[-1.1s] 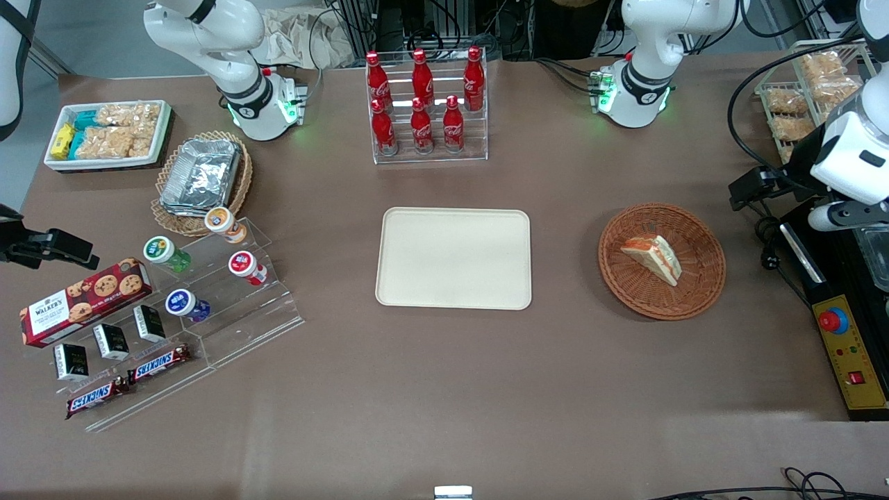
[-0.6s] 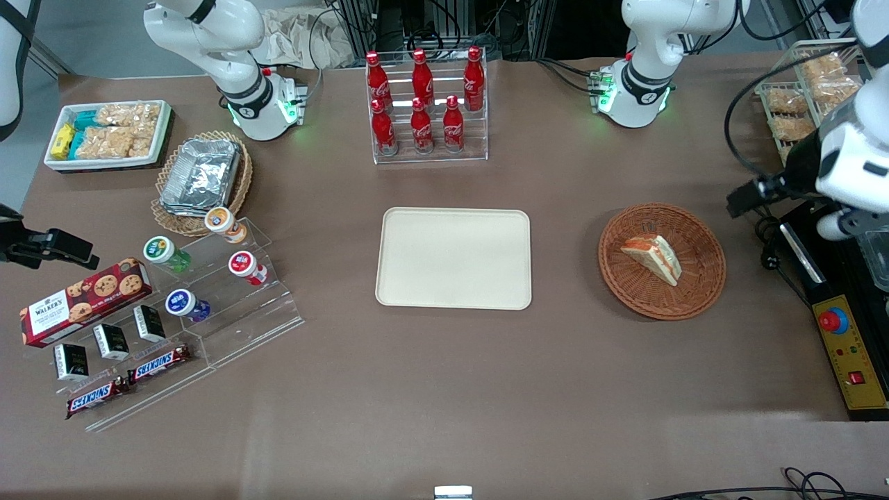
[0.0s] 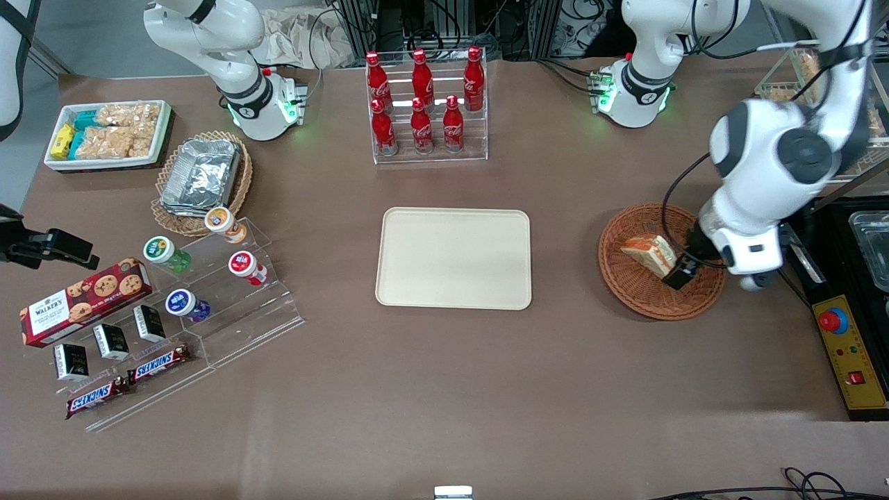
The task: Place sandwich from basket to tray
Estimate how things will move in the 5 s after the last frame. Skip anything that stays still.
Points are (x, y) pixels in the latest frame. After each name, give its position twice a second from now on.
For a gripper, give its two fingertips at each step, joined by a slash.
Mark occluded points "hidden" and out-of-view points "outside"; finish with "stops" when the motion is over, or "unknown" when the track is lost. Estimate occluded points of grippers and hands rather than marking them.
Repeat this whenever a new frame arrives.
wrapped triangular sandwich: (653, 257) (653, 258) (653, 259) (657, 254) (661, 242) (622, 246) (540, 263) (516, 274) (507, 277) stops
gripper: (671, 283)/(690, 249) (654, 279)/(668, 248) (644, 279)/(657, 254) (650, 272)/(652, 268) (673, 256)/(673, 256) (612, 247)/(612, 247) (518, 251)/(518, 251) (497, 262)/(497, 262) (491, 263)/(491, 263) (484, 263)/(501, 266) (484, 265)/(523, 265)

